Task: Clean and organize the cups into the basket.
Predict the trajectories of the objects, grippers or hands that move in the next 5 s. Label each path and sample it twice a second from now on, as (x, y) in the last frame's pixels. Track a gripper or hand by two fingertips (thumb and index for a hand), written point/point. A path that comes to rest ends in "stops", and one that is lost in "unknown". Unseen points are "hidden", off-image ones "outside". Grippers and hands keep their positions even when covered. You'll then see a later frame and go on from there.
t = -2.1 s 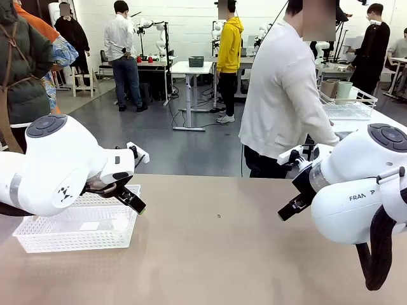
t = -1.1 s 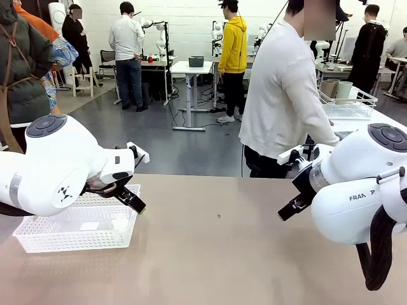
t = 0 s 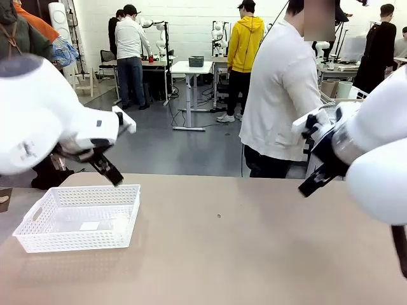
brown cup: (328, 90) hidden (328, 90) (328, 90) (328, 90) hidden hidden hidden (341, 70) (340, 77) (339, 84)
blue cloth: hidden (347, 137) (347, 137) (353, 135) (331, 119) (340, 92) (343, 85) (349, 76) (349, 76) (342, 89) (335, 101)
hand on the left: outside (364, 153)/(375, 160) (364, 153)/(375, 160) (365, 144)/(369, 149) (354, 99)/(357, 103) (340, 95)/(346, 93) (340, 91)/(347, 86) (345, 82)/(353, 75) (348, 77)/(355, 72) (346, 80)/(352, 78) (345, 83)/(349, 85)
hand on the right: outside outside (354, 123)/(361, 126) (362, 122)/(368, 123) (336, 96)/(342, 97) (341, 76)/(348, 74) outside outside (332, 67)/(340, 62) (334, 72)/(341, 69) (336, 77)/(343, 76)
robot's left gripper: (118, 182)/(99, 163) (112, 137)/(92, 122) (113, 142)/(92, 127) (106, 134)/(96, 139) (45, 123)/(54, 152) (19, 133)/(23, 164) outside (1, 135)/(3, 168) stops
robot's right gripper: (330, 174)/(305, 192) (369, 142)/(337, 165) (366, 149)/(335, 171) (371, 157)/(355, 155) (403, 171)/outside outside outside outside stops

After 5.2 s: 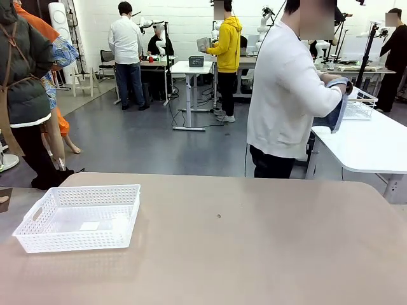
brown cup: (338, 87) hidden hidden hidden (352, 85) (354, 84) (358, 83) (354, 91) (352, 108) (310, 187) (317, 213)
blue cloth: (332, 106) (331, 115) (344, 95) (346, 94) (345, 98) (346, 102) (349, 105) (355, 136) (357, 140) stops
hand on the left: (344, 85)/(348, 88) (337, 94)/(339, 99) (351, 81)/(360, 79) (354, 80)/(365, 78) (354, 83)/(364, 83) (355, 91)/(364, 93) (357, 102)/(365, 106) (378, 132)/(383, 139) (354, 125)/(360, 127) (298, 191)/(300, 203) (308, 213)/(309, 226)
hand on the right: (336, 79)/(344, 78) outside outside outside (342, 80)/(353, 73) (344, 82)/(353, 73) (347, 84)/(354, 73) (343, 93)/(350, 81) (344, 103)/(354, 97) (338, 124)/(348, 125) (338, 125)/(350, 126)

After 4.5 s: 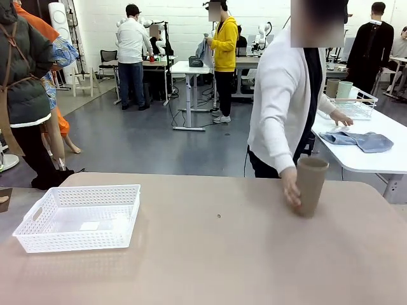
brown cup: (310, 187) (317, 213) stops
blue cloth: (357, 141) (357, 141) (357, 141) (358, 138) (356, 117) (351, 94) (346, 103) (349, 103) (345, 103) (342, 104) (341, 105)
hand on the left: (298, 191)/(300, 203) (308, 213)/(309, 226) (336, 173)/(338, 184) (369, 138)/(372, 145) (358, 123)/(362, 126) (344, 103)/(351, 100) (347, 104)/(354, 100) (349, 101)/(356, 98) (349, 94)/(355, 96) (347, 91)/(353, 95) (345, 93)/(350, 96)
hand on the right: (338, 124)/(348, 125) (338, 125)/(350, 126) (337, 125)/(348, 126) (337, 119)/(343, 118) (349, 97)/(356, 94) (360, 76)/(367, 72) (339, 87)/(346, 84) (344, 88)/(353, 84) (344, 87)/(358, 83) (342, 88)/(356, 83) (338, 89)/(349, 86)
robot's left gripper: (1, 135)/(3, 168) (1, 135)/(3, 168) (8, 141)/(3, 171) (22, 158)/outside (15, 166)/outside (19, 171)/outside (20, 168)/outside (26, 166)/outside (25, 167)/outside (42, 196)/(6, 199) (48, 200)/(12, 204)

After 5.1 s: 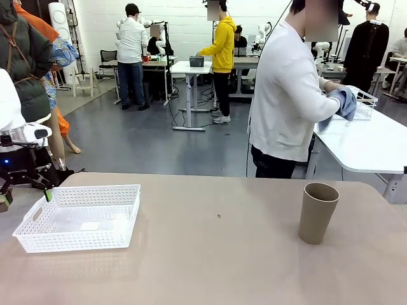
blue cloth: (340, 105) (343, 108) (342, 106) (342, 108) (340, 106) (339, 103) (343, 106) (347, 103) (355, 101) (354, 104) (350, 103)
pale green cup: (343, 94) (343, 95) (342, 95) (343, 95) (341, 93) (339, 91) (342, 93) (345, 91) (352, 89) stops
hand on the left: (344, 93)/(350, 96) (347, 98)/(354, 102) (345, 94)/(350, 97) (346, 96)/(352, 99) (344, 93)/(350, 97) (343, 92)/(349, 95) (348, 96)/(355, 97) (349, 94)/(357, 94) (353, 91)/(364, 89) (352, 93)/(364, 93) (350, 94)/(361, 93)
robot's left gripper: (49, 200)/(13, 204) (52, 198)/(18, 202) (53, 199)/(18, 203) (53, 199)/(18, 203) (53, 198)/(18, 202) (52, 199)/(17, 202) (52, 199)/(17, 203) (52, 201)/(18, 204) (47, 210)/(14, 210) (47, 213)/(16, 213) (53, 210)/(23, 210)
robot's right gripper: (404, 171)/outside (388, 176)/(394, 195) (373, 190)/(377, 209) (373, 190)/(377, 208) (362, 197)/(370, 217) (344, 200)/(355, 220) (343, 201)/(355, 221) (343, 201)/(355, 220) (338, 202)/(350, 222) (331, 206)/(343, 225) (325, 207)/(338, 226)

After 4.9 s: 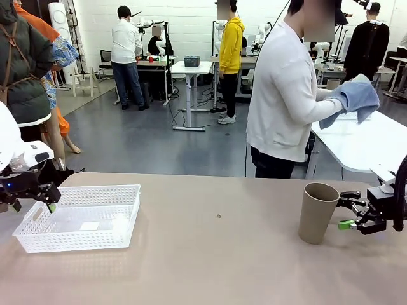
brown cup: (317, 213) (317, 213) (317, 213) (317, 213) (317, 213) (317, 213) (317, 213) (317, 213) (317, 213) (336, 185) (361, 154)
white plastic basket: (83, 218) (83, 218) (83, 218) (83, 218) (83, 218) (83, 218) (83, 218) (84, 218) (85, 219) (100, 217) (133, 216)
blue cloth: (351, 102) (348, 107) (349, 109) (351, 111) (352, 112) (349, 109) (348, 107) (352, 108) (355, 109) (351, 105) (353, 105)
pale green cup: (352, 87) (351, 94) (350, 96) (349, 97) (349, 97) (350, 95) (351, 94) (350, 95) (348, 95) (350, 90) (351, 91)
hand on the left: (351, 93)/(362, 91) (346, 100)/(357, 99) (344, 101)/(356, 101) (344, 101)/(356, 101) (344, 101)/(356, 101) (345, 101)/(356, 100) (345, 101)/(356, 100) (345, 100)/(357, 99) stops
hand on the right: (338, 91)/(348, 84) (335, 96)/(344, 91) (335, 97)/(345, 92) (335, 96)/(347, 91) (336, 95)/(349, 90) (338, 92)/(351, 86) (340, 91)/(353, 84) (340, 90)/(353, 85) (340, 90)/(354, 85) (336, 93)/(345, 87) (337, 94)/(347, 88)
robot's left gripper: (52, 211)/(22, 210) (57, 210)/(28, 210) (59, 209)/(30, 209) (64, 207)/(36, 207) (66, 205)/(38, 205) (56, 207)/(52, 207) (55, 207)/(52, 207) (54, 207)/(52, 207) (54, 206)/(52, 206) (64, 202)/(63, 202) (96, 201)/(94, 201)
robot's right gripper: (327, 207)/(339, 226) (318, 204)/(332, 224) (310, 206)/(324, 226) (305, 210)/(318, 230) (304, 210)/(318, 230) (304, 219)/(307, 224) (304, 216)/(311, 227) (303, 215)/(311, 228) (304, 213)/(315, 229) (320, 189)/(330, 204) (344, 153)/(355, 167)

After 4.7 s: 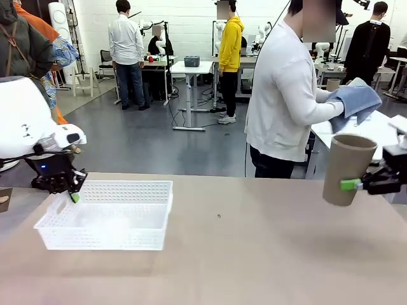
brown cup: (347, 169) (370, 144) (374, 142) (378, 139) (379, 139) (379, 139) (362, 141) (317, 151) (266, 164) (232, 178) (225, 193)
white plastic basket: (109, 215) (149, 217) (171, 216) (192, 216) (201, 218) stops
blue cloth: (354, 105) (353, 105) (348, 107) (343, 108) (346, 103) (346, 100) (347, 97) (347, 104) (346, 115) (343, 124) (336, 131)
pale green cup: (351, 90) (351, 91) (353, 93) (355, 95) (353, 96) (349, 96) (350, 95) (348, 96) (346, 98) (345, 99) hidden
hand on the left: (348, 99)/(359, 97) (348, 99)/(359, 98) (345, 99)/(355, 98) (342, 99)/(351, 99) (341, 98)/(351, 96) (341, 97)/(350, 97) (346, 96)/(355, 93) (348, 100)/(356, 99) (348, 105)/(355, 107) (348, 108)/(354, 112) outside
robot's left gripper: (75, 201)/(74, 201) (109, 201)/(107, 201) (133, 199)/(131, 199) (152, 194)/(150, 194) (159, 199)/(157, 199) stops
robot's right gripper: (331, 171)/(341, 186) (350, 147)/(361, 160) (357, 137)/(369, 147) (357, 142)/(368, 152) (358, 142)/(368, 152) (358, 142)/(368, 152) (351, 145)/(361, 155) (289, 148)/(292, 161) (248, 172)/(250, 188) (233, 181)/(234, 197) (226, 193)/(226, 210)

